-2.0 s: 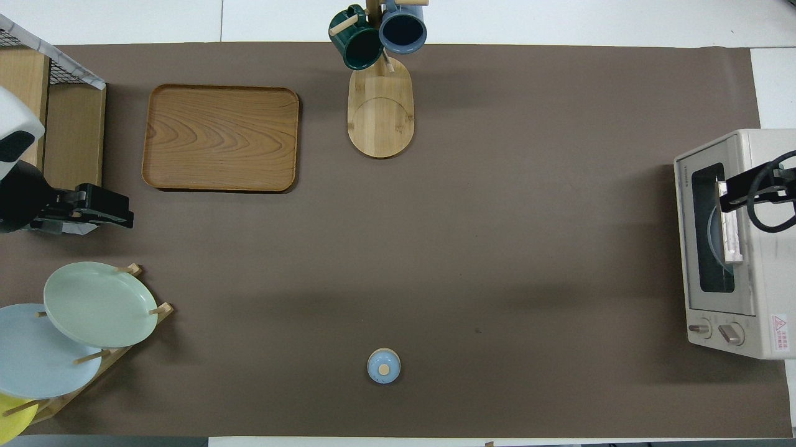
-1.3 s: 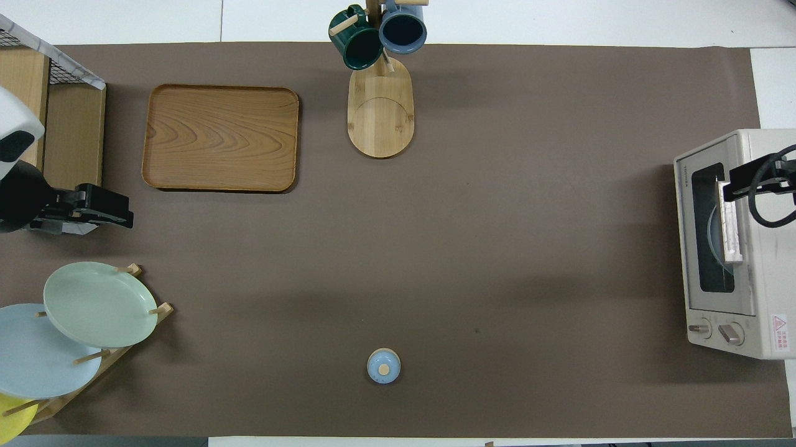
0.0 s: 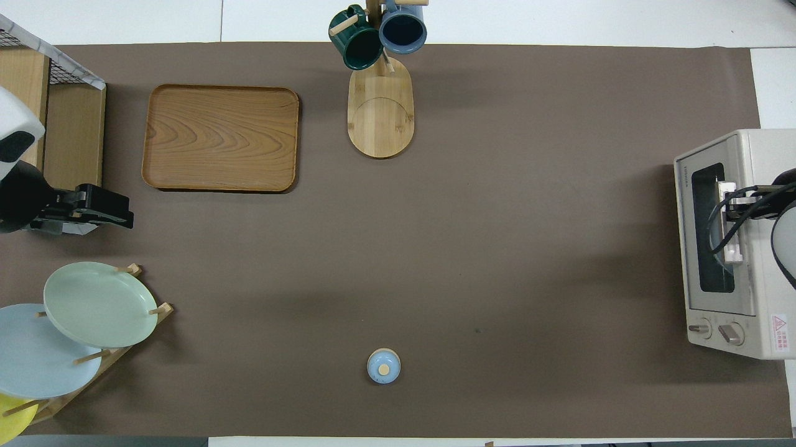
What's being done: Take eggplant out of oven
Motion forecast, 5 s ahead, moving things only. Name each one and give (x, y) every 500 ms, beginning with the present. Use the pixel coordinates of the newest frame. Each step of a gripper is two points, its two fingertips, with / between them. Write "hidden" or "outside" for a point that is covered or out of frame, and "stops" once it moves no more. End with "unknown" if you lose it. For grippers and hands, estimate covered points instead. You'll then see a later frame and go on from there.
toaster oven door: (715, 226) (700, 226) (665, 229) (649, 232) (644, 233) (644, 233) (644, 233) (644, 233) hidden (644, 233) (644, 233)
light blue plate: hidden hidden hidden hidden (704, 235) (704, 235) (704, 235) (693, 234) (605, 231) (469, 228) (407, 236)
dark purple eggplant: hidden hidden hidden hidden hidden hidden hidden hidden hidden (479, 219) (419, 231)
robot's left gripper: (125, 219)/(57, 224) (124, 218)/(57, 224) (123, 218)/(56, 224) (123, 217)/(56, 223) (122, 210)/(55, 217) (123, 209)/(55, 216) (123, 209)/(55, 216) (123, 209)/(55, 216) (122, 209)/(54, 216) (99, 208)/(31, 215) (98, 204)/(31, 210)
robot's right gripper: (731, 216)/(730, 216) (704, 217)/(704, 217) (627, 213)/(626, 213) (596, 213)/(596, 213) (585, 198)/(577, 198) (684, 212)/(651, 208) (671, 217)/(646, 213) (652, 230)/(648, 230) (561, 215)/(559, 215) (408, 228)/(406, 228) (354, 231)/(353, 231)

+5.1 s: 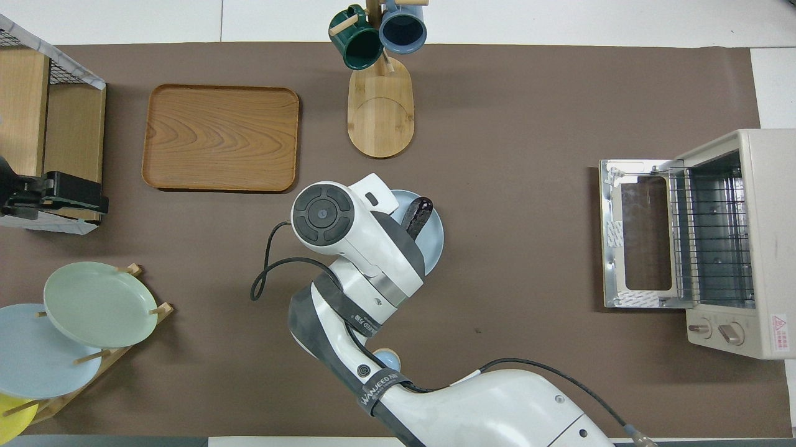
toaster oven door: (644, 233) (644, 233) (644, 233) (644, 233) (650, 232) (659, 230) (707, 227) (715, 226) stops
dark purple eggplant: (409, 233) hidden (414, 246) (414, 246) hidden hidden (414, 245) (339, 199) (267, 157) (225, 133) (230, 134)
robot's left gripper: (99, 204)/(32, 210) (121, 201)/(55, 204) (275, 200)/(220, 197) (392, 243)/(344, 232) (429, 258)/(386, 247) (429, 257)/(390, 247) (415, 253)/(403, 250) (350, 208)/(336, 207) (242, 160)/(228, 162) (227, 138)/(215, 140) (228, 130)/(193, 136)
robot's right gripper: (356, 232)/(354, 232) (385, 225)/(363, 224) (536, 205)/(535, 205) (592, 226)/(592, 226) (588, 236)/(588, 236) (614, 231)/(613, 231) (770, 209)/(766, 210) (732, 185)/(686, 197) (752, 185)/(689, 195) (763, 187)/(701, 195) (784, 187)/(719, 193)

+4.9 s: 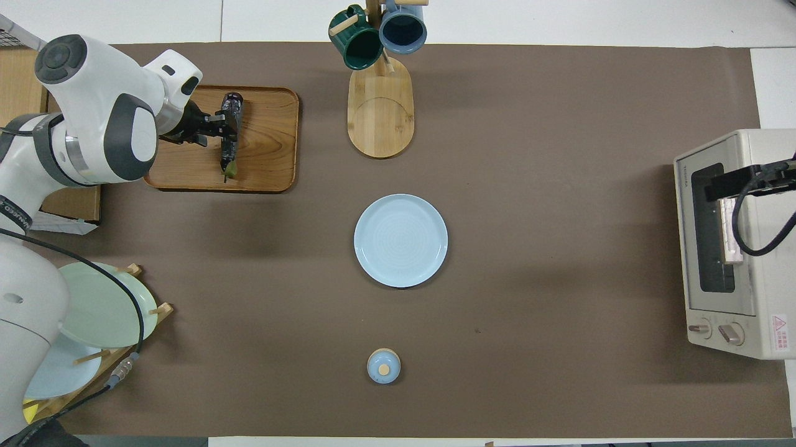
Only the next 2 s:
robot's left gripper: (230, 134)/(205, 138) (180, 125)/(132, 135) (104, 173)/(39, 182) (118, 222)/(54, 230) (101, 219)/(33, 227)

